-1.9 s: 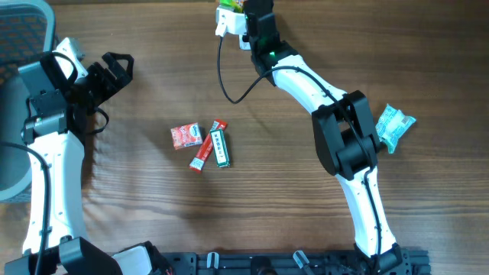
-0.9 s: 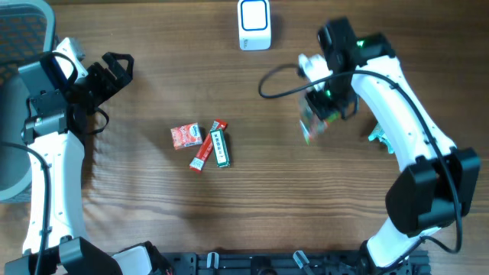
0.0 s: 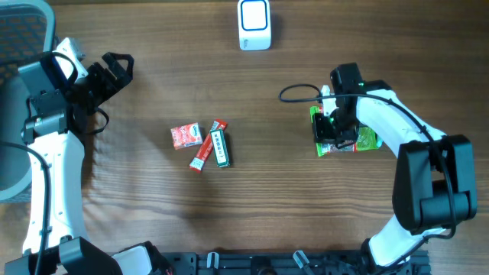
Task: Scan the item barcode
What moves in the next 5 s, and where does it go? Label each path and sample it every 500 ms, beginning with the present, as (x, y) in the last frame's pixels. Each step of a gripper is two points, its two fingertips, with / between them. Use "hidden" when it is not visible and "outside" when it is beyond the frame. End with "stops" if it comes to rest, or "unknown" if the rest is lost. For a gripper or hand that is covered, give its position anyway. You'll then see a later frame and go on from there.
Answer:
green snack bag: (345, 129) (355, 135) (353, 129) stops
slim green and white box: (220, 147) (220, 147) (220, 147) (219, 149) (217, 150) (213, 149) hidden hidden (258, 140) (259, 141) (262, 138)
right gripper: (321, 141)/(319, 117) (322, 141)/(319, 118) (215, 157)/(208, 137) (217, 159)/(213, 139) (219, 161)/(218, 141) (217, 160)/(214, 142) (234, 161)/(230, 145) (257, 160)/(250, 146) (263, 154)/(256, 139) (264, 157)/(257, 141) (267, 153)/(260, 137)

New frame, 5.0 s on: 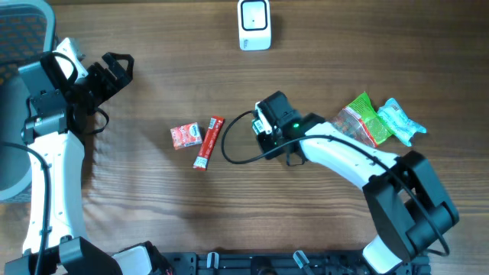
slim green and white box: (262, 138) (275, 128) (275, 128) (275, 128) (265, 105) (244, 46) (252, 19) (258, 18) (304, 66) (353, 118) (366, 138)
right gripper: (267, 153)/(260, 137) (282, 138)/(277, 121) (276, 147)/(269, 132) (280, 150)/(273, 134) (271, 124)/(265, 109) (247, 60)/(247, 51) (251, 31)/(252, 25) (255, 28)/(256, 23) (300, 70)/(306, 68) (343, 114)/(357, 113) (305, 127)/(325, 119)

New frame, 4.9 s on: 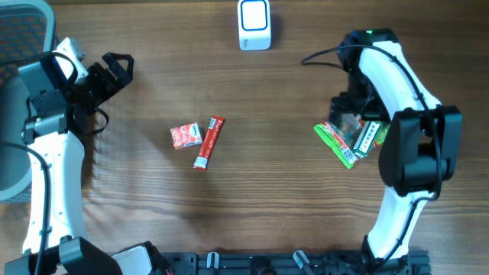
red stick sachet: (209, 143) (209, 143) (231, 137) (254, 131) (262, 120) (262, 109) (270, 114) (279, 120) (287, 122) stops
right gripper: (336, 122)/(363, 117) (178, 146)/(175, 125) (213, 142)/(214, 129) (247, 138)/(254, 132) (261, 131)/(269, 128) (263, 125)/(269, 121) (271, 129)/(276, 123) (279, 132)/(284, 126) (307, 128)/(305, 111) (306, 137)/(305, 123) (303, 137)/(303, 124)

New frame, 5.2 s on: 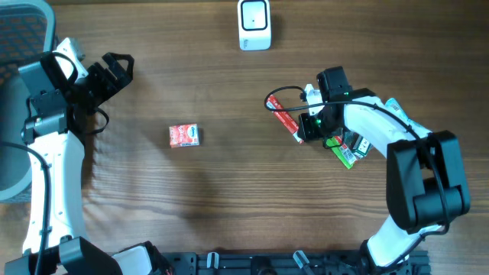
red stick sachet: (286, 120) (300, 98) (307, 47) (307, 5) (266, 24) (269, 21) (269, 29) hidden (308, 133) stops
small red and white tissue pack: (184, 135) (184, 135) (184, 135) (184, 135) (184, 135) (184, 135) (184, 135) (184, 135) (184, 135) (194, 136) (211, 136)
right gripper: (303, 137)/(302, 125) (310, 124)/(310, 117) (313, 61)/(316, 57) (311, 10)/(316, 9) (282, 34)/(287, 33) (284, 33)/(290, 32) (288, 54)/(292, 51) (303, 131)/(299, 115) (233, 146)/(228, 129) (202, 140)/(192, 123) (220, 141)/(213, 125)

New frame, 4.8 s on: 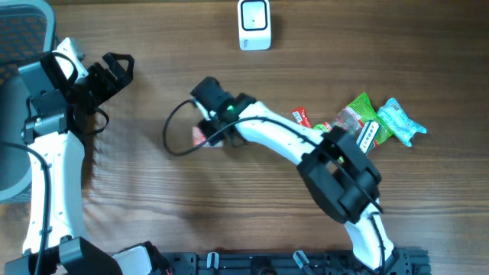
small red and white tissue pack: (207, 136) (220, 136) hidden (210, 135) (210, 136) (211, 141) (211, 144) stops
right gripper: (212, 141)/(202, 125) (236, 141)/(235, 125) (204, 177)/(199, 158) (221, 140)/(212, 125) (221, 143)/(212, 127) (220, 145)/(216, 129) (219, 146)/(217, 131) (218, 146)/(215, 133) stops

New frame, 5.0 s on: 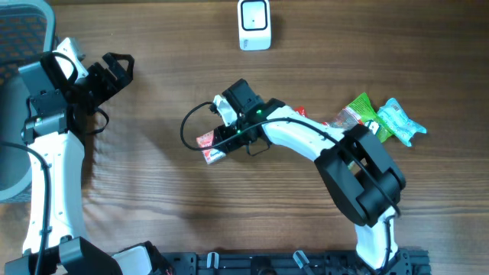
small red and white tissue pack: (212, 147) (221, 136) (259, 118) (268, 123) (276, 99) hidden (259, 3) hidden hidden (309, 125) (321, 134)
right gripper: (218, 148)/(215, 136) (227, 136)/(225, 129) (266, 117)/(265, 113) (276, 122)/(276, 118) (281, 112)/(278, 103) (259, 25)/(256, 19) (259, 5)/(264, 4) outside outside (302, 121)/(314, 118) (279, 92)/(281, 76)

